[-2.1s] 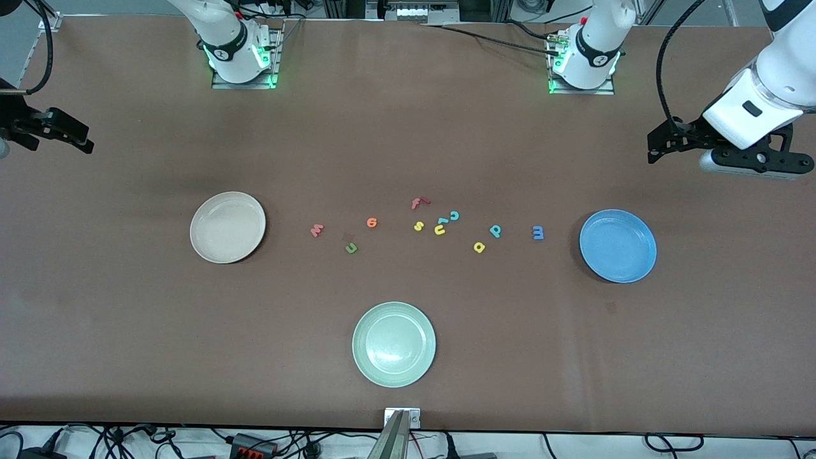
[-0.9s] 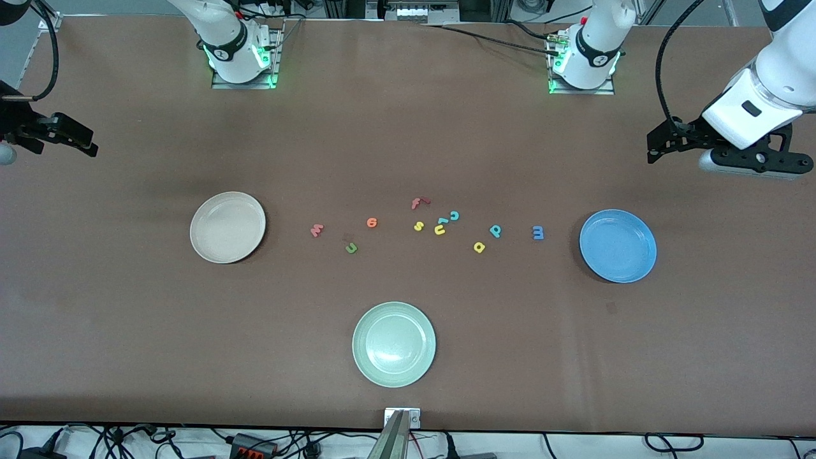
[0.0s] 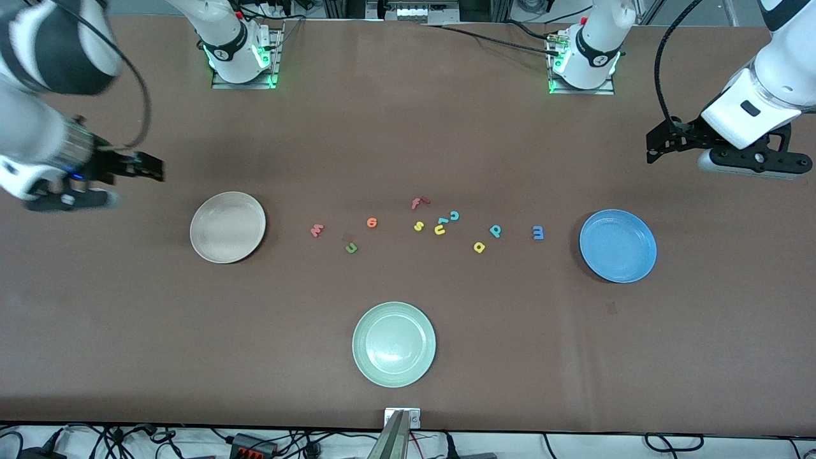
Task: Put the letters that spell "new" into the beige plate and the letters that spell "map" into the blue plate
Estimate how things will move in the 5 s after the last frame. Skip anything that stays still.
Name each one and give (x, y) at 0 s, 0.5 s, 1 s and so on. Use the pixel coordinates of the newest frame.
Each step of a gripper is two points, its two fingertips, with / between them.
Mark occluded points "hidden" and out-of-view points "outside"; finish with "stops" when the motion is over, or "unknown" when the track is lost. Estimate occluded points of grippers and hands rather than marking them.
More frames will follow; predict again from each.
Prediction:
blue letter m: (538, 232) (538, 232) (538, 232) (538, 232) (538, 232) hidden hidden hidden hidden hidden (590, 241)
robot's left gripper: (649, 159)/(700, 165) (649, 159)/(700, 165) (646, 159)/(696, 165) (607, 167)/(652, 175) (554, 210)/(594, 216) (529, 230)/(564, 231) (523, 231)/(554, 232) (531, 233)/(542, 233) (558, 232)/(568, 233) (605, 236)/(615, 237) (591, 236)/(610, 239)
robot's right gripper: (115, 181)/(160, 177) (223, 216)/(262, 212) (285, 226)/(318, 233) (306, 226)/(334, 238) (303, 229)/(329, 240) (305, 232)/(329, 243) (307, 232)/(329, 243) (305, 226)/(326, 237) (312, 227)/(327, 236) (316, 231)/(324, 235) (252, 227)/(261, 230)

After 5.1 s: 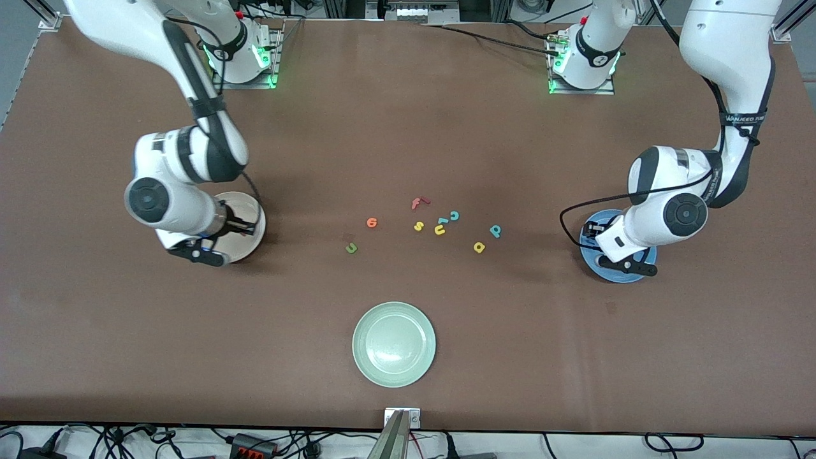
teal letter p: (495, 231) (495, 231) hidden hidden hidden hidden hidden hidden hidden hidden (611, 231)
robot's left gripper: (588, 235)/(612, 239) (527, 223)/(562, 230) (485, 228)/(516, 217) (488, 234)/(511, 222) (494, 234)/(504, 228) (499, 228)/(508, 224) (563, 237)/(574, 236) (610, 233)/(621, 234) (589, 233)/(617, 238) (515, 230)/(548, 245) (475, 238)/(503, 256)
robot's right gripper: (238, 226)/(248, 229) (228, 221)/(237, 223) (225, 231)/(255, 235) (294, 249)/(329, 243) (319, 256)/(347, 246) (334, 254)/(357, 243) (336, 256)/(356, 246) (343, 254)/(358, 247) (347, 253)/(355, 249) (329, 255)/(338, 251) (250, 237)/(260, 236)

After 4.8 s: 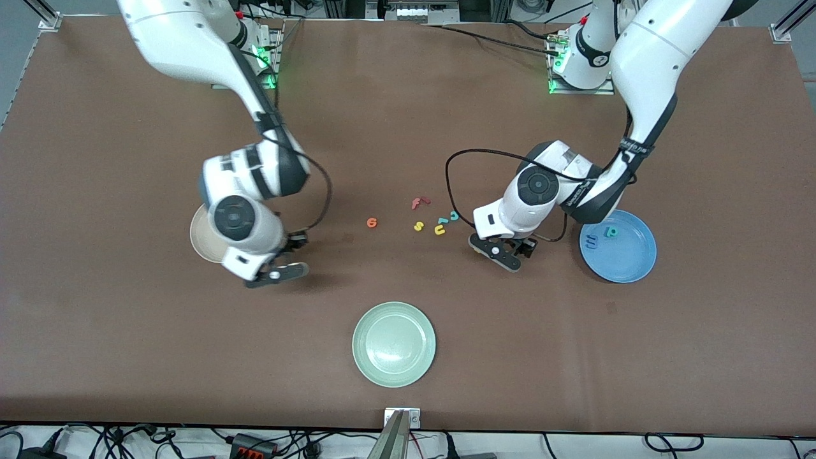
robot's left gripper: (485, 233)/(515, 251) (465, 236)/(491, 253) (472, 243)/(486, 252) (494, 247)/(502, 252) (588, 253)/(598, 258) (614, 244)/(627, 251) (610, 239)/(644, 257) (637, 224)/(682, 237) (665, 197)/(718, 202) (680, 181)/(732, 185) (667, 176)/(717, 181)
robot's right gripper: (281, 251)/(291, 249) (236, 219)/(246, 218) (238, 216)/(255, 216) (256, 228)/(291, 221) (328, 221)/(361, 215) (350, 219)/(377, 221) (361, 219)/(383, 221) (363, 220)/(380, 222) (369, 222)/(378, 223) (333, 224)/(343, 226) (250, 221)/(260, 222)

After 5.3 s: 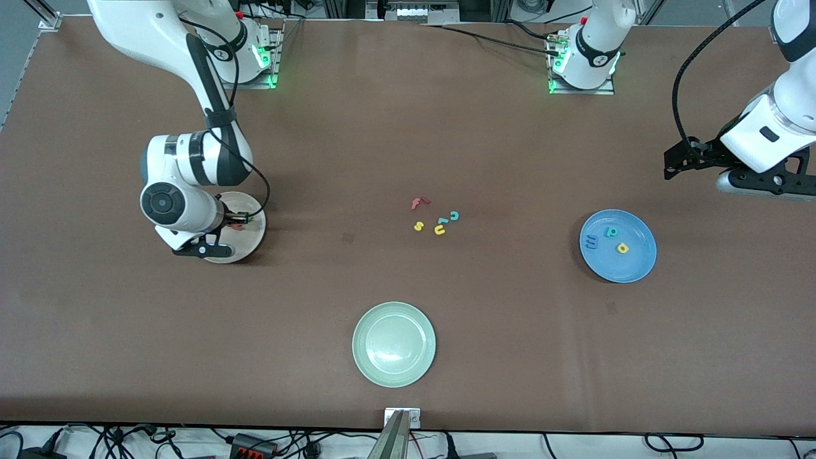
robot's right gripper: (224, 220)/(234, 220) (210, 222)/(220, 223) (198, 225)/(227, 226) (155, 224)/(195, 227) (134, 227)/(177, 232) (77, 212)/(121, 217) (30, 189)/(80, 193) (36, 177)/(86, 180) (42, 156)/(91, 158) stops

